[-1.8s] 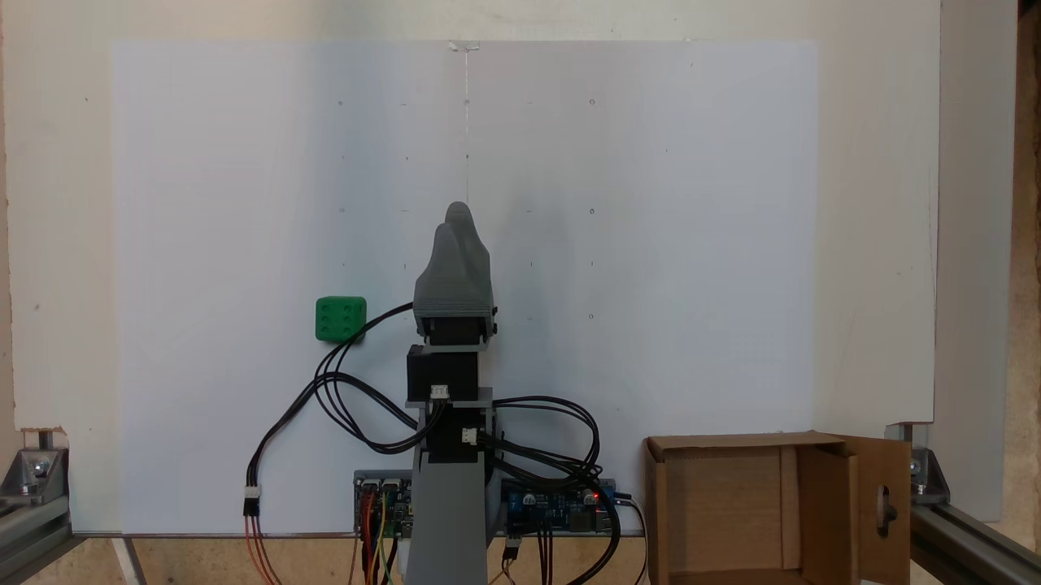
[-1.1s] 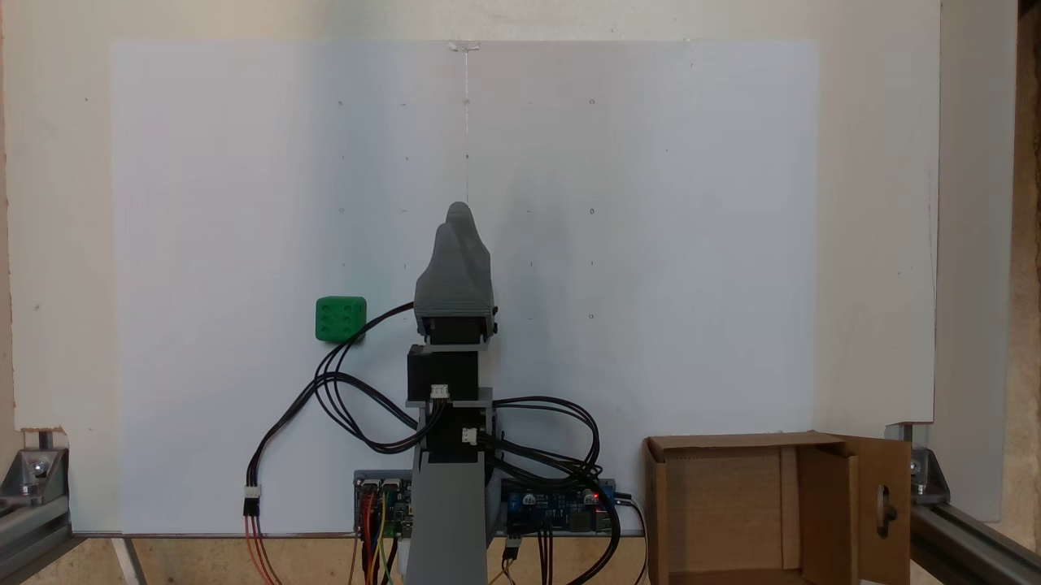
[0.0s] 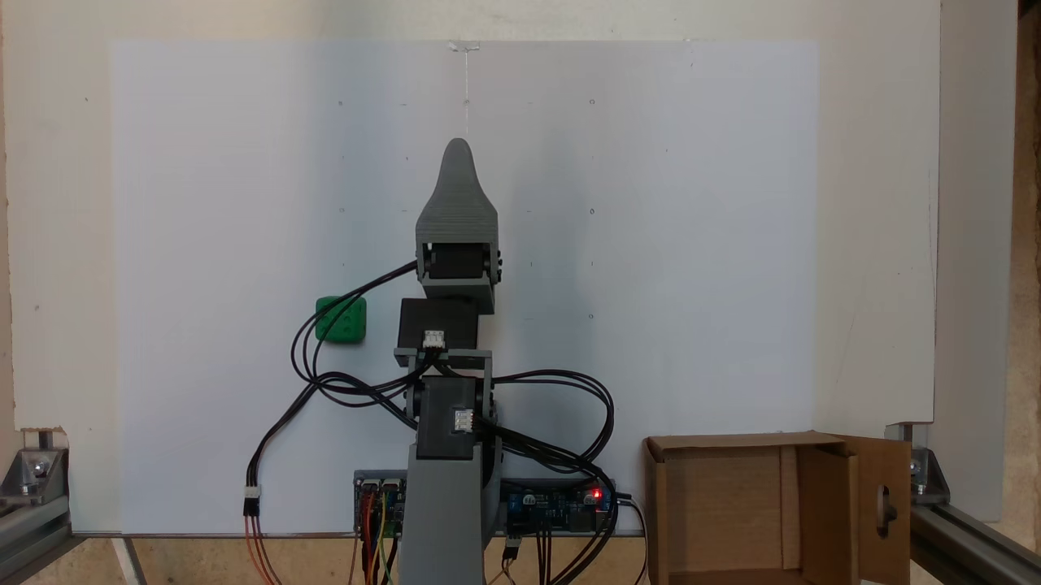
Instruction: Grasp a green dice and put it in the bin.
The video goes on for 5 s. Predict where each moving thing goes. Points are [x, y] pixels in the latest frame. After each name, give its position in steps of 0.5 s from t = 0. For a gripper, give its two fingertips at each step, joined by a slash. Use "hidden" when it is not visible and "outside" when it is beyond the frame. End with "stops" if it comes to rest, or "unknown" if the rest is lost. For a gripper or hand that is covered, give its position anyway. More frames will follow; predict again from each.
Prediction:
grey robot gripper: [457, 140]/[460, 153] [402, 202]/[409, 230] [348, 264]/[357, 306] [309, 285]/[326, 328] [323, 280]/[322, 339] [322, 271]/[317, 339] [325, 267]/[317, 335] [322, 257]/[319, 328] [340, 271]/[332, 336] stops

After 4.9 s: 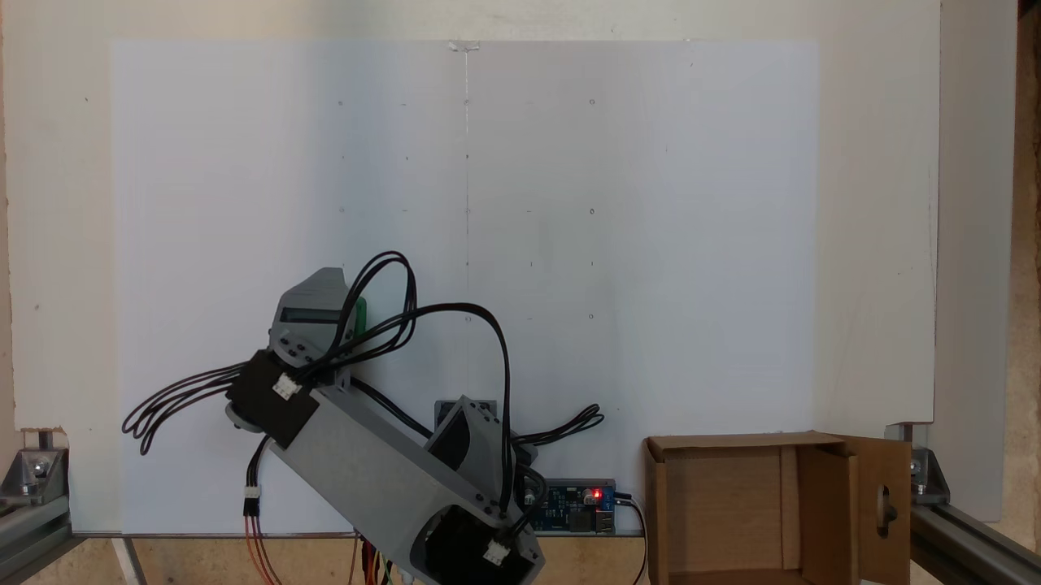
grey robot gripper: [338, 270]/[333, 338] [341, 272]/[335, 341] [344, 273]/[337, 343] [345, 271]/[339, 344] [346, 268]/[340, 342] [348, 267]/[342, 341] [349, 280]/[343, 342] [344, 298]/[339, 342] [362, 284]/[354, 327] [424, 255]/[408, 296] [505, 263]/[482, 297]

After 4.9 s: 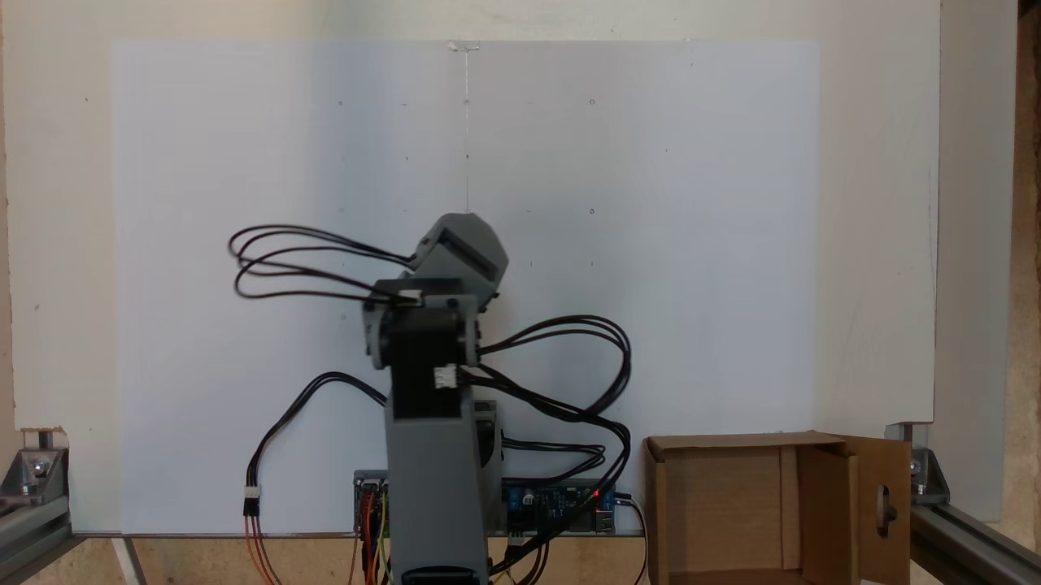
green dice: hidden hidden [774, 523] [751, 505] [760, 481] stops
grey robot gripper: [473, 232]/[452, 271] [633, 383]/[601, 400] [792, 535]/[750, 528] [829, 522]/[755, 525] [956, 543]/[904, 548] [727, 151]/[719, 167] [415, 151]/[418, 164] [454, 190]/[455, 200] [449, 196]/[453, 198] [447, 202]/[452, 198] [453, 208]/[458, 203]

